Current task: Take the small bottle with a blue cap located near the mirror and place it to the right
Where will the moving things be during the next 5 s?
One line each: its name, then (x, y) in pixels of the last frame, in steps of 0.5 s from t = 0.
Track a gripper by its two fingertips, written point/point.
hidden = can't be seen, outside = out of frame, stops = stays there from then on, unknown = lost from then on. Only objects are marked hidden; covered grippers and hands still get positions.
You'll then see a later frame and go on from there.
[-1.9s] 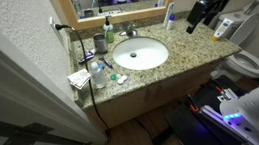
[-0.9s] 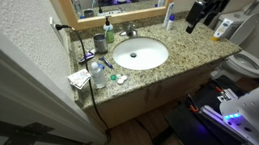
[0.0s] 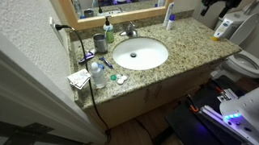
gripper: (219, 16)/(203, 15) (219, 9)/(204, 4) (217, 7)/(203, 2) (209, 7)/(195, 6) (204, 4)/(191, 3) (193, 5)/(182, 4) (192, 7)/(180, 7) (181, 13)/(171, 14) (179, 14)/(169, 14) (179, 17)/(169, 17) (178, 18)/(170, 18)

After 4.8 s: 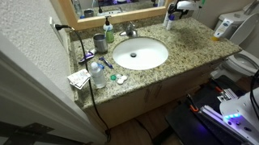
small white bottle with blue cap: (170, 22) (171, 22) (177, 17) (183, 12) (204, 22) (224, 32) (221, 35) (218, 34) (214, 32) (208, 32) (210, 33)
gripper: (179, 18)/(169, 17) (176, 18)/(171, 18) (176, 18)/(172, 18) (186, 5)/(182, 5) (215, 9)/(210, 9) (231, 27)/(225, 27) (228, 31)/(222, 30) (225, 30)/(220, 29) (218, 29)/(213, 27) (213, 29)/(209, 27) (216, 31)/(211, 28)

